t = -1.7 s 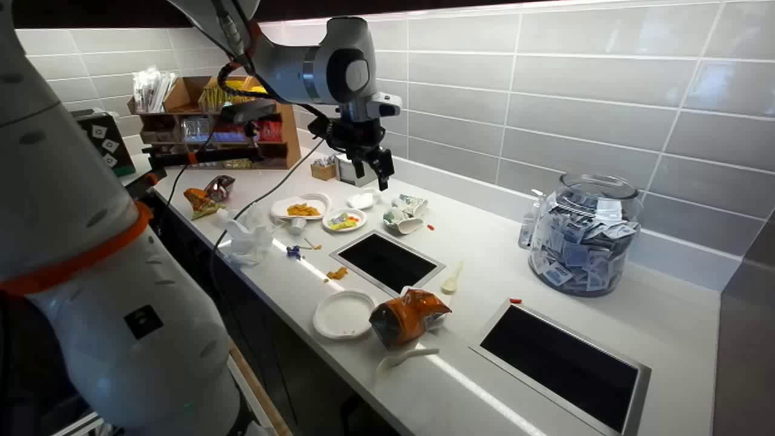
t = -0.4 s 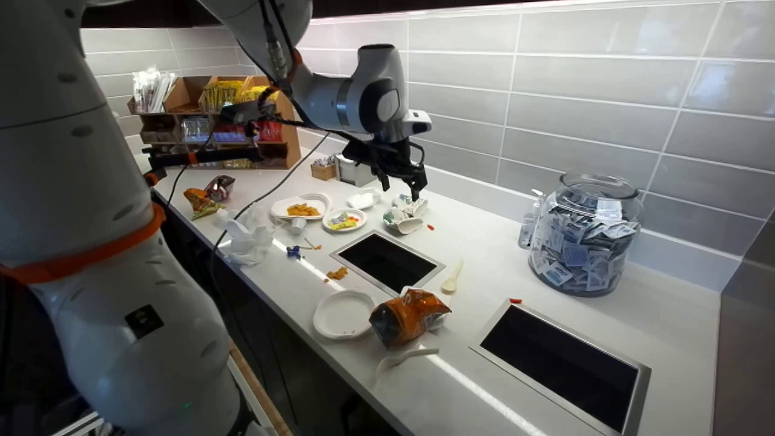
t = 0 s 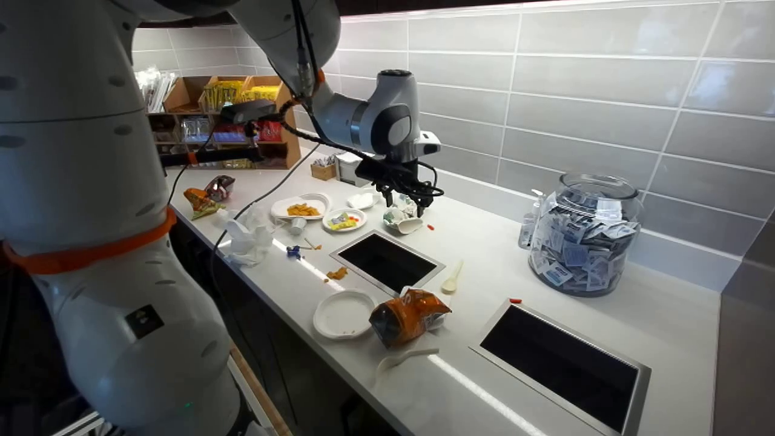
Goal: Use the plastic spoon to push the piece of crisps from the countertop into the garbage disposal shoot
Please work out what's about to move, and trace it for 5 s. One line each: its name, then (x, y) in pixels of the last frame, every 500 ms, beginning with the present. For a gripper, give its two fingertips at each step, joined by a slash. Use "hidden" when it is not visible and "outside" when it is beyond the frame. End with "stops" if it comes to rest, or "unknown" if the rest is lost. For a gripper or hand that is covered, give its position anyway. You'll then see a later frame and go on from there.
gripper: (419, 215)/(391, 206) (423, 215)/(394, 207) (442, 231)/(411, 224) (454, 242)/(423, 235) (462, 244)/(431, 238) (469, 258)/(438, 251) (471, 263)/(440, 256) (474, 270)/(443, 262) (474, 273)/(446, 266) (470, 275)/(450, 270) (466, 275)/(450, 270)

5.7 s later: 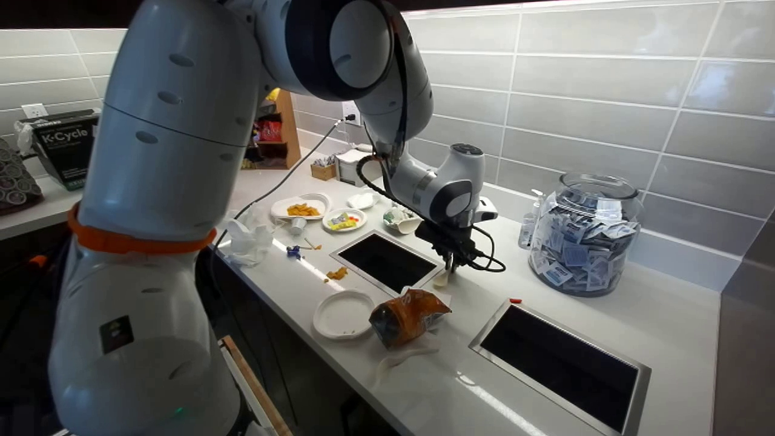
cream plastic spoon: (446, 274) (431, 258) (421, 250) (417, 247) (407, 241) (384, 231) (375, 228) (374, 227) (352, 219) (325, 217) (321, 220)
gripper: (453, 271)/(449, 269) (442, 259)/(438, 257) (423, 240)/(419, 238) (422, 241)/(419, 239) (417, 239)/(413, 237) (391, 221)/(387, 219) (380, 218)/(376, 217) (381, 219)/(377, 217) (355, 208)/(350, 206) (325, 204)/(320, 204) (314, 211)/(310, 211)

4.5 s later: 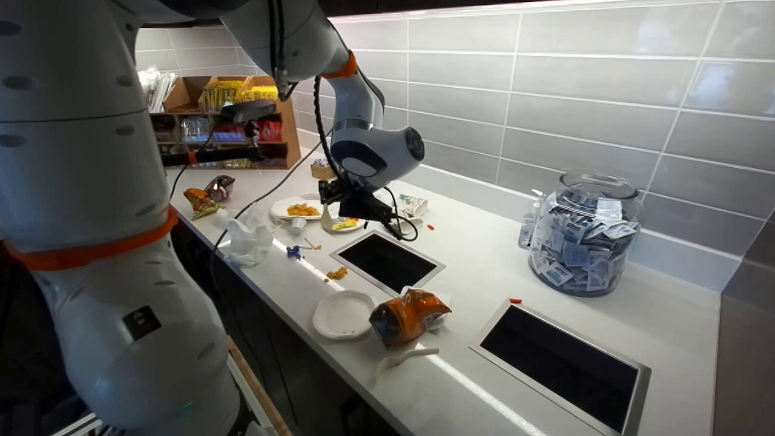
cream plastic spoon: (326, 217) (322, 220) (317, 223) (313, 229) (306, 239) (304, 247) (302, 254) (302, 257) (307, 262) (314, 264) (319, 265)
gripper: (326, 203)/(322, 203) (314, 211)/(310, 212) (315, 211)/(310, 211) (309, 214)/(305, 214) (302, 227)/(298, 228) (297, 236)/(294, 237) (295, 243)/(291, 245) (295, 244)/(292, 246) (299, 249)/(296, 250) (308, 253)/(305, 254) (312, 252)/(308, 253)

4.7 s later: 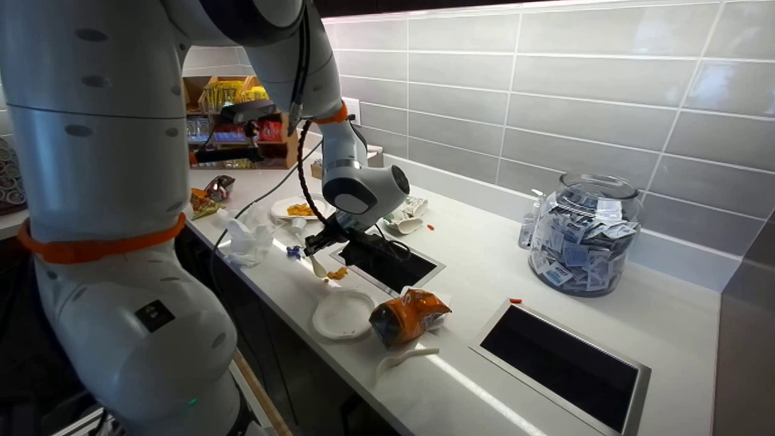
cream plastic spoon: (316, 265) (320, 265) (323, 264) (327, 264) (331, 262) (335, 260) (337, 258) (334, 260) (333, 263) (336, 265) (340, 262)
orange crisp piece: (337, 274) (338, 273) (340, 273) (342, 272) (347, 272) (351, 271) (355, 270) (355, 270) (355, 270) (355, 270) hidden
gripper: (310, 253)/(306, 254) (313, 252)/(310, 253) (317, 252)/(313, 253) (319, 251)/(316, 253) (324, 251)/(321, 252) (327, 249)/(324, 251) (328, 244)/(325, 246) (323, 245)/(320, 246) (325, 252)/(322, 254) stops

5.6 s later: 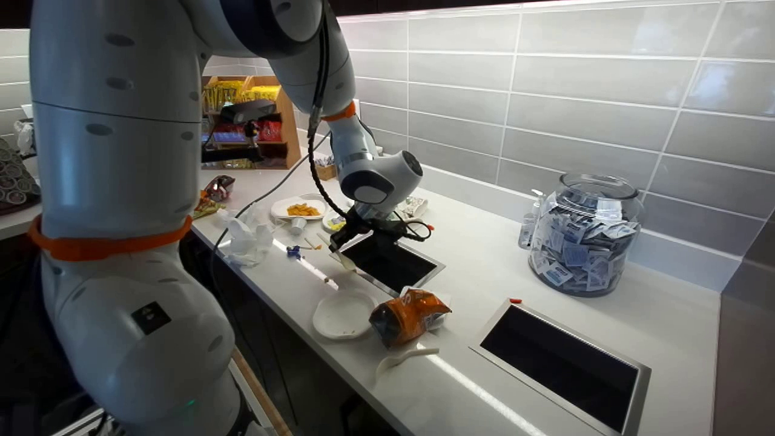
cream plastic spoon: (344, 259) (346, 257) (347, 252) (352, 243) (365, 235) (378, 228) (392, 224) (406, 224) (427, 229) (448, 240) (454, 250)
gripper: (334, 249)/(331, 251) (336, 247)/(334, 249) (338, 242)/(335, 244) (339, 236)/(336, 237) (343, 234)/(340, 236) (365, 222)/(362, 224) (392, 213)/(388, 215) (392, 212)/(388, 214) (424, 221)/(420, 222) (450, 233)/(445, 234) (459, 242)/(454, 242)

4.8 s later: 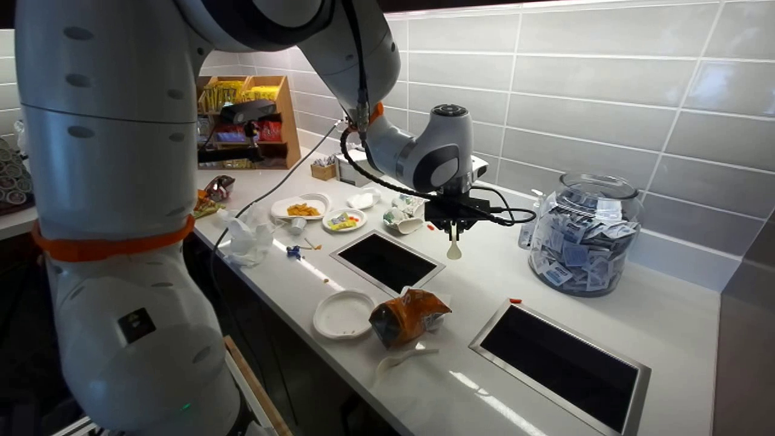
cream plastic spoon: (454, 246) (455, 257) (455, 267) (455, 272) (454, 277) stops
gripper: (456, 238)/(451, 238) (461, 250)/(456, 250) (460, 261)/(455, 261) (460, 267)/(455, 266) (460, 271)/(455, 270) (460, 273)/(455, 272) (460, 275)/(451, 273) (471, 272)/(443, 267) (468, 260)/(436, 253) (456, 256)/(422, 246) (447, 263)/(414, 249)

